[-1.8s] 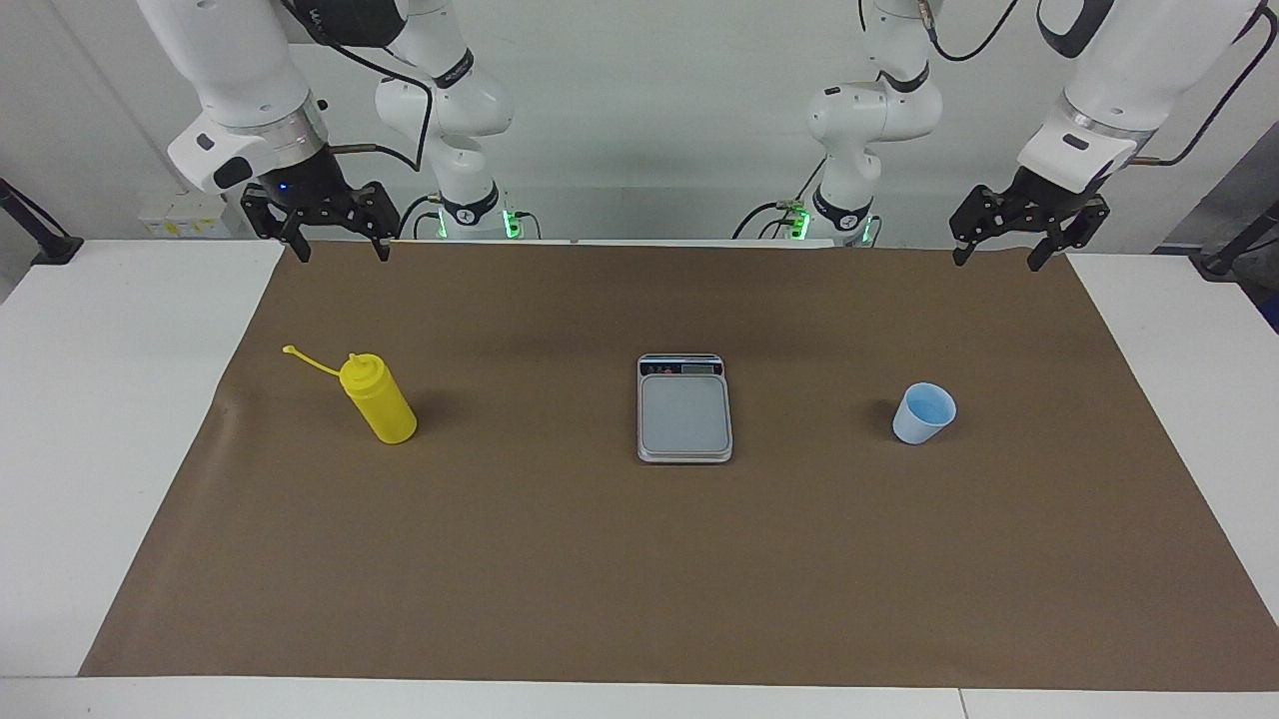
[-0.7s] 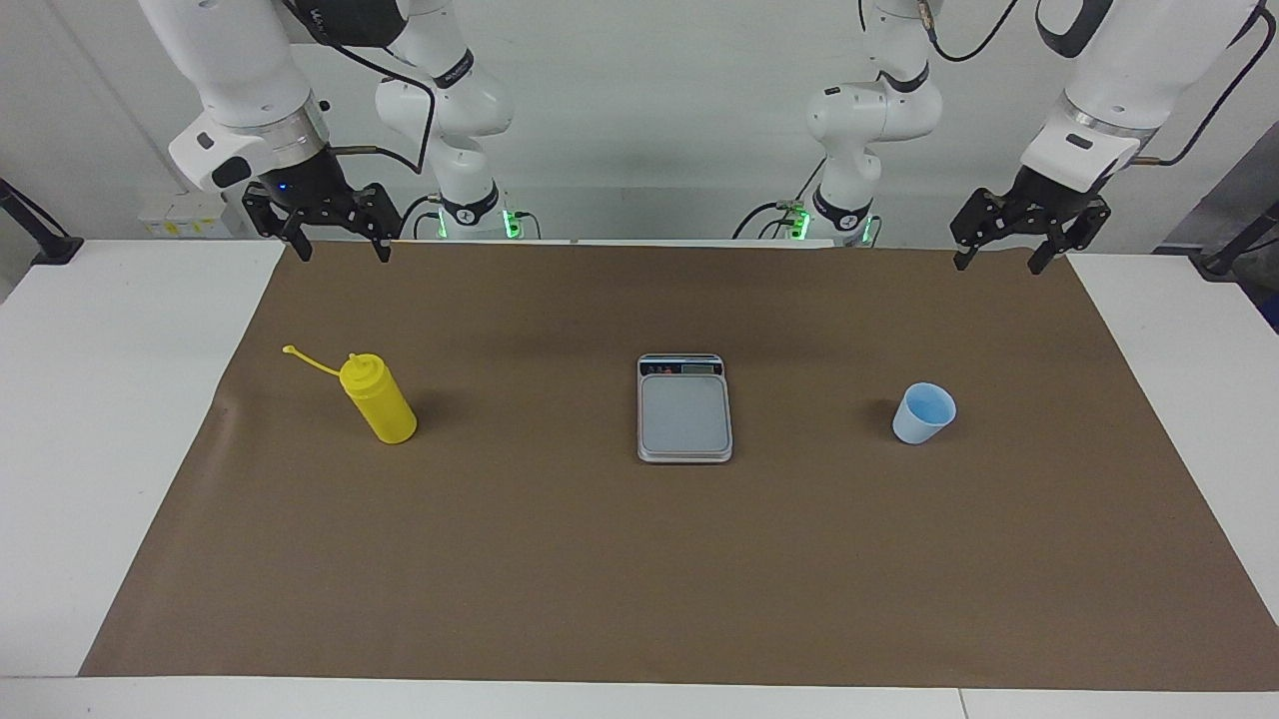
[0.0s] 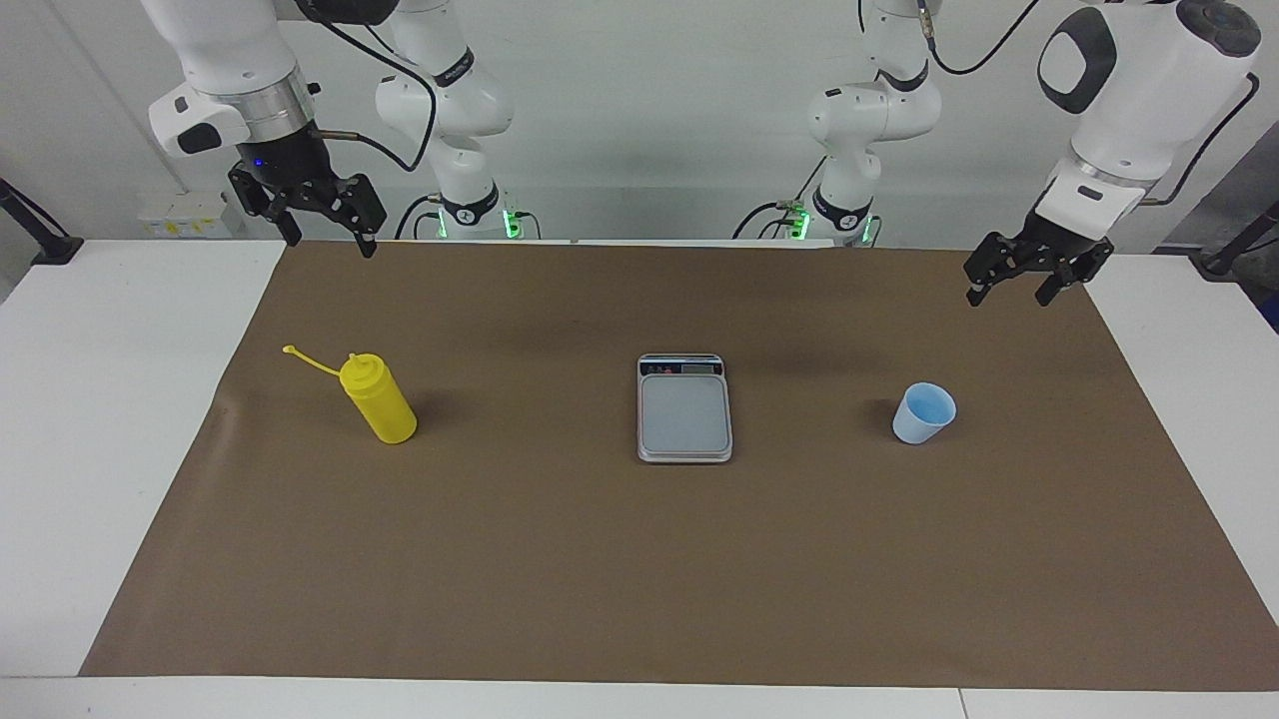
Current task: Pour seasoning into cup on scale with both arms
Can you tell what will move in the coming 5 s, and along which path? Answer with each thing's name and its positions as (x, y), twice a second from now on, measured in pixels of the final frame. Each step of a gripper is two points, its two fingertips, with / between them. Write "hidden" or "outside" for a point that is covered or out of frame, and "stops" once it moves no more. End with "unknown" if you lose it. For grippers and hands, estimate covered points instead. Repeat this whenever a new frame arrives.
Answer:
light blue cup: (923, 413) (923, 413) (923, 413) (923, 413) (923, 413) (923, 413) (925, 409) (930, 393) (882, 382) (798, 378) (722, 375)
robot's left gripper: (979, 299)/(1043, 297) (976, 349)/(1033, 344) (954, 382)/(1003, 371) (937, 392)/(979, 377) (922, 406)/(962, 389) (918, 409)/(955, 393) (934, 405)/(937, 404) (955, 391)/(956, 391) (904, 380)/(906, 380) (807, 379)/(809, 378) (743, 374)/(744, 373)

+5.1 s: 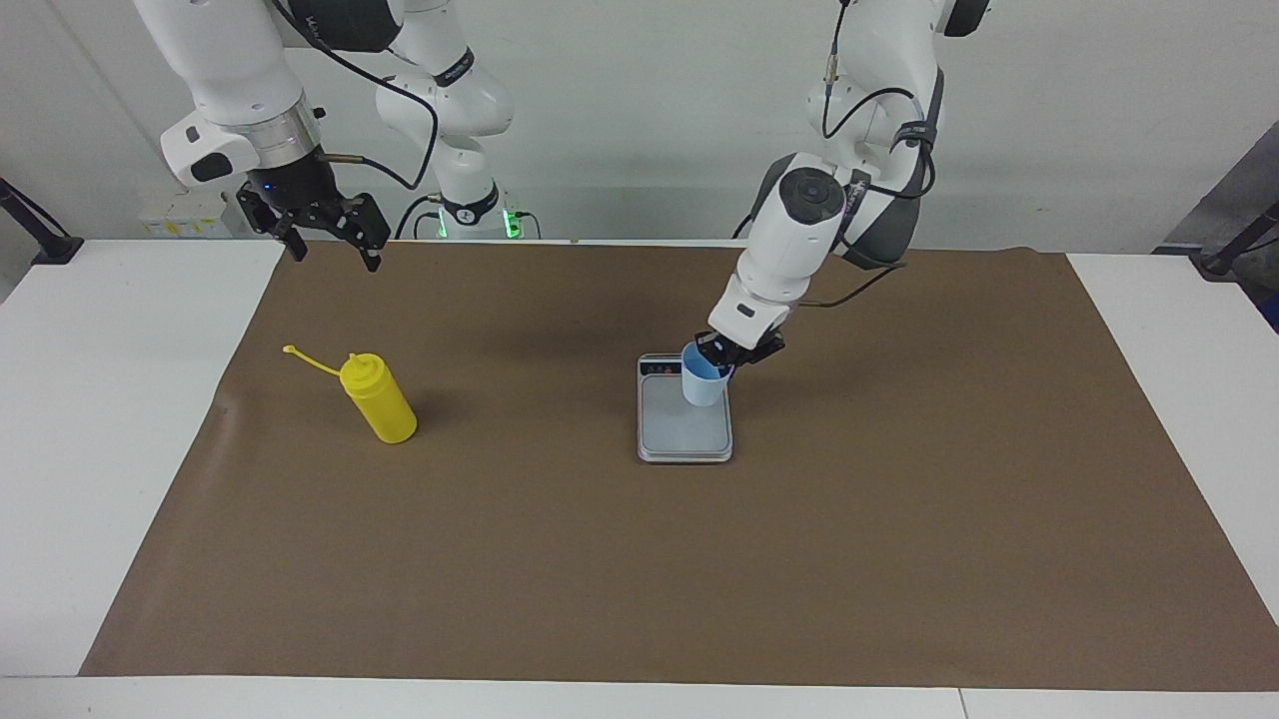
robot's left gripper: (723, 374)/(725, 374) (709, 376)/(711, 376) (706, 379)/(708, 379) (704, 382)/(706, 382) (693, 385)/(708, 385) (691, 383)/(746, 379) (759, 371)/(817, 364) (837, 364)/(898, 363) (913, 358)/(976, 362) (937, 291)/(1005, 297) (954, 288)/(1020, 292)
robot's right gripper: (302, 257)/(371, 266) (302, 257)/(371, 266) (302, 257)/(371, 266) (302, 257)/(371, 266) (302, 257)/(371, 266) (302, 257)/(371, 266) (302, 256)/(370, 266) (296, 257)/(364, 266) (268, 279)/(336, 274) (251, 309)/(316, 289) (260, 342)/(317, 312)

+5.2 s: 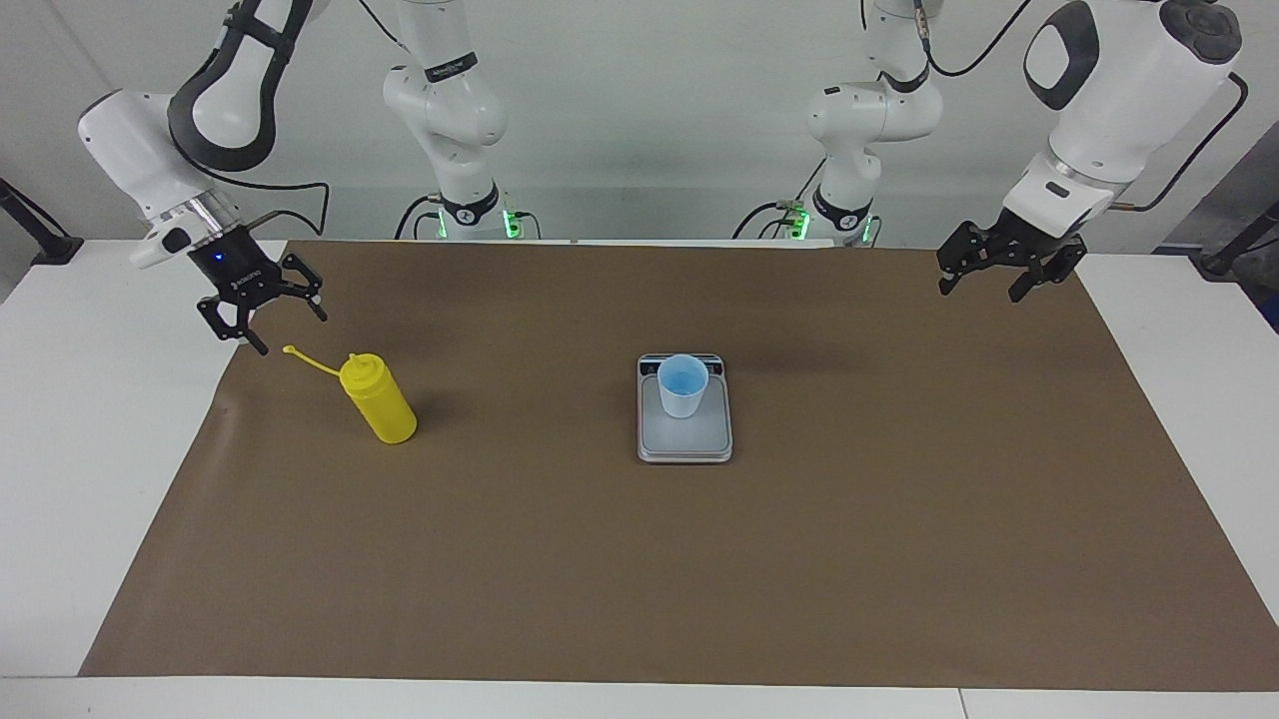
robot's left gripper: (949, 288)/(1014, 294) (954, 284)/(1021, 290) (969, 288)/(1040, 294) (964, 290)/(1033, 297) (960, 294)/(1029, 301) (964, 295)/(1032, 301) (977, 295)/(1045, 300) stops
robot's right gripper: (266, 352)/(321, 321) (296, 376)/(346, 341) (309, 390)/(359, 355) (348, 402)/(392, 366) (372, 426)/(414, 388) (359, 438)/(405, 400) (370, 444)/(416, 405) (385, 446)/(414, 421) (381, 448)/(406, 427) (390, 440)/(415, 419) (391, 430)/(416, 409)

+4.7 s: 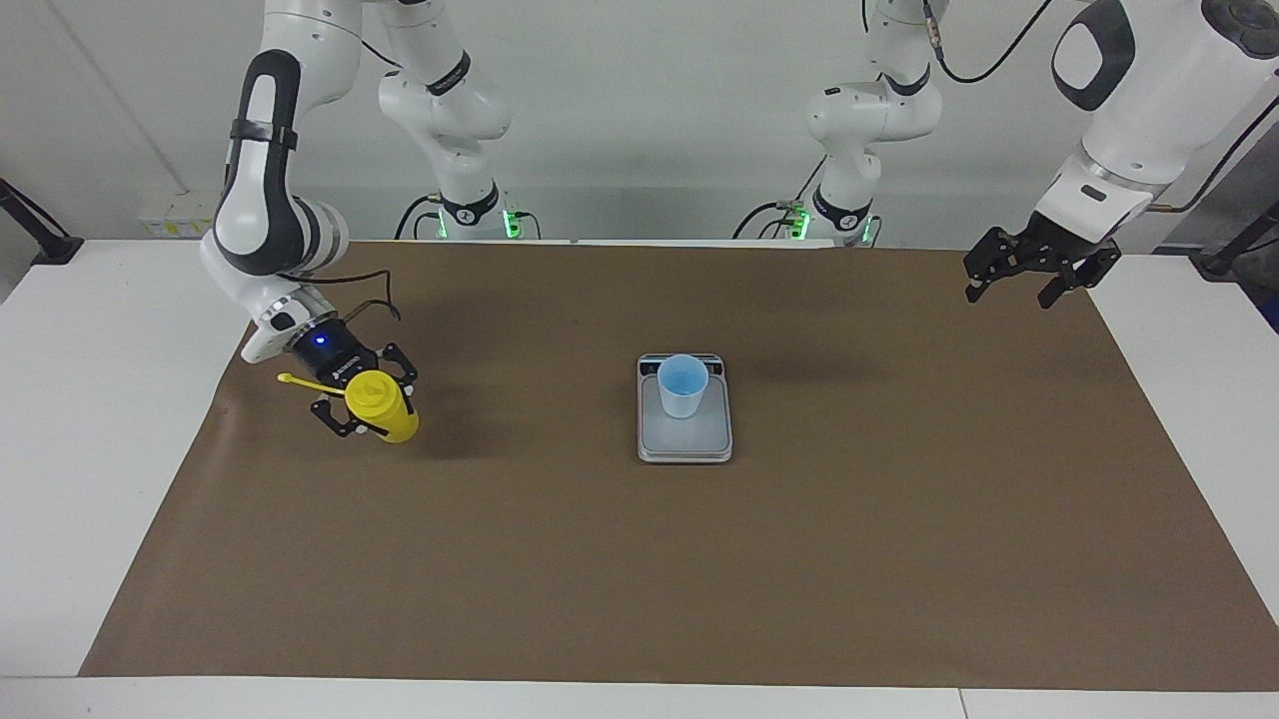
yellow squeeze bottle: (380, 405) (393, 396) (405, 388) (410, 378) (444, 368) (516, 366) (586, 382) (601, 382) stops
robot's right gripper: (393, 437)/(419, 415) (398, 430)/(422, 408) (415, 427)/(439, 403) (403, 420)/(428, 396) (440, 401)/(462, 379) (536, 405)/(543, 385) (581, 416)/(577, 398) (597, 415)/(588, 397) stops

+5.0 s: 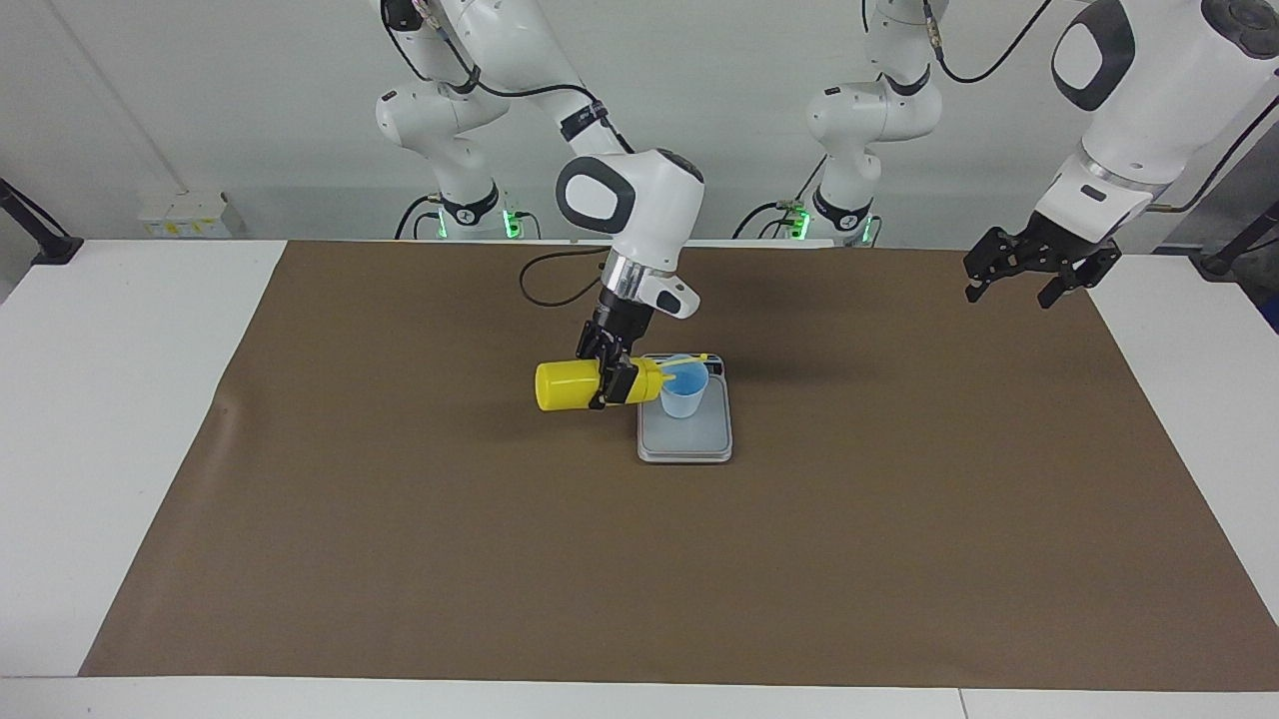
yellow squeeze bottle: (604, 383) (605, 379) (607, 358) (578, 341) (541, 340) (498, 347) (459, 357) (424, 372) (418, 379) (410, 389) (406, 403)
robot's right gripper: (593, 415)/(583, 398) (593, 414)/(585, 398) (598, 394)/(593, 378) (576, 375)/(579, 358) (534, 372)/(542, 351) (490, 386)/(504, 361) (454, 397)/(471, 373) (427, 411)/(447, 388) (420, 422)/(440, 400) (416, 427)/(436, 405) (418, 438)/(437, 416)

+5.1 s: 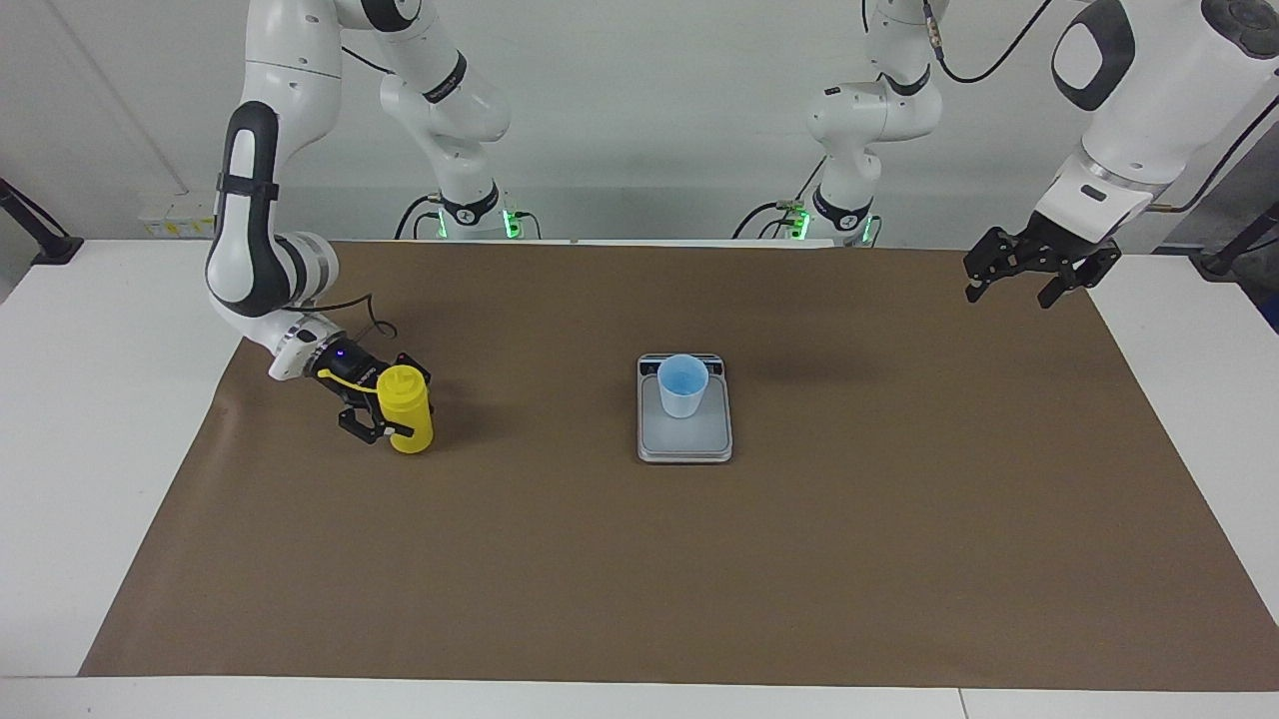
robot's right gripper: (417, 438)/(436, 417) (417, 438)/(436, 416) (405, 443)/(436, 411) (390, 445)/(432, 404) (393, 437)/(429, 397) (365, 433)/(398, 395) (327, 415)/(361, 374) (285, 399)/(329, 358) (278, 372)/(331, 335) (309, 345)/(370, 317) (343, 309)/(408, 300)

